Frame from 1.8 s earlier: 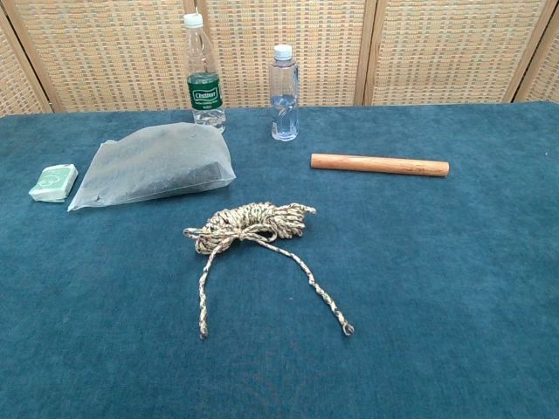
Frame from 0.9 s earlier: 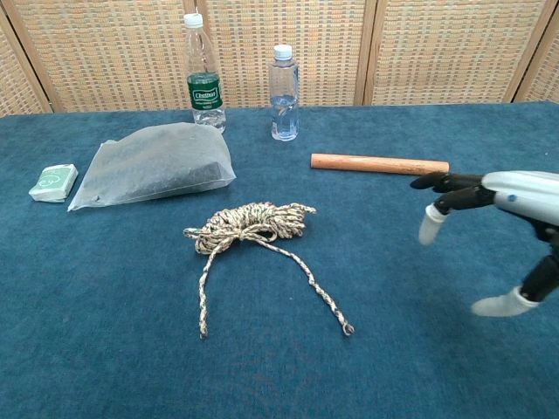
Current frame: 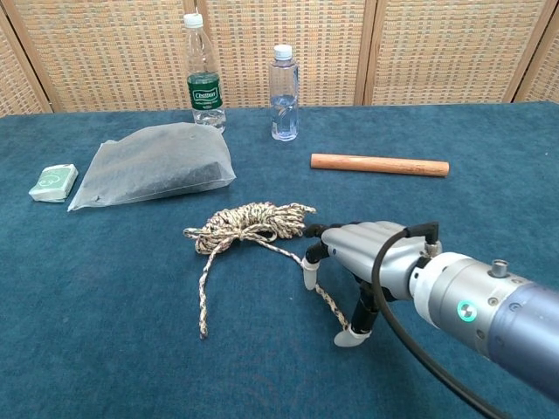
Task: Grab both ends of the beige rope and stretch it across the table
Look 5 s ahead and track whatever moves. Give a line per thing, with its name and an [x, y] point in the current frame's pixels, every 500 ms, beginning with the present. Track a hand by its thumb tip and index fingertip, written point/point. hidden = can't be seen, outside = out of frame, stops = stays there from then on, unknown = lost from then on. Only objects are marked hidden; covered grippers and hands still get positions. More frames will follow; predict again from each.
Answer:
right robot hand: [336, 340]/[310, 287] [340, 325]/[318, 272] [354, 296]/[339, 259] [354, 291]/[345, 269] [352, 289]/[348, 279] [351, 281]/[348, 276] [353, 273]/[351, 267] [356, 271]/[354, 265] [359, 272]/[356, 265] stops
left robot hand: outside outside outside outside outside outside outside [57, 249]/[86, 200] [142, 298]/[192, 269] [183, 320]/[215, 307] [202, 326]/[219, 322]

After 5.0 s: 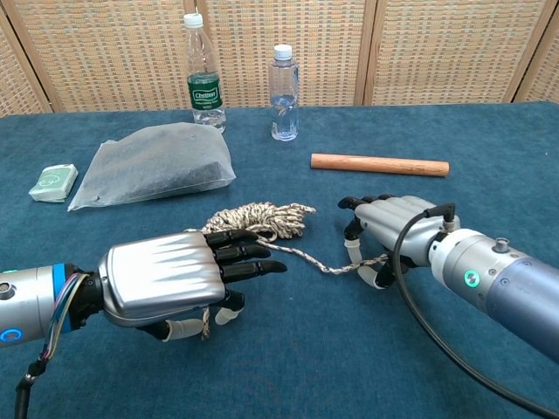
beige braided rope bundle: [256, 233] [256, 233] [256, 233] [255, 231] [251, 230] [246, 229] [232, 229] [214, 230] [212, 222] [211, 225] [211, 231]
right robot hand: [360, 269]/[357, 264] [361, 269]/[359, 264] [362, 269]/[360, 263] [362, 264]/[360, 259] [369, 253]/[366, 248] [386, 235]/[382, 230] [412, 215]/[410, 209] [438, 202]/[435, 197] [450, 200]/[447, 194] [458, 212]/[450, 196] [492, 207]/[468, 148]
left robot hand: [202, 326]/[219, 321] [207, 328]/[219, 326] [208, 325]/[216, 324] [192, 302]/[198, 302] [142, 257]/[148, 259] [76, 221]/[82, 222] [27, 208]/[31, 209] [0, 206]/[0, 205] [0, 208]/[0, 208] [0, 211]/[0, 209] outside

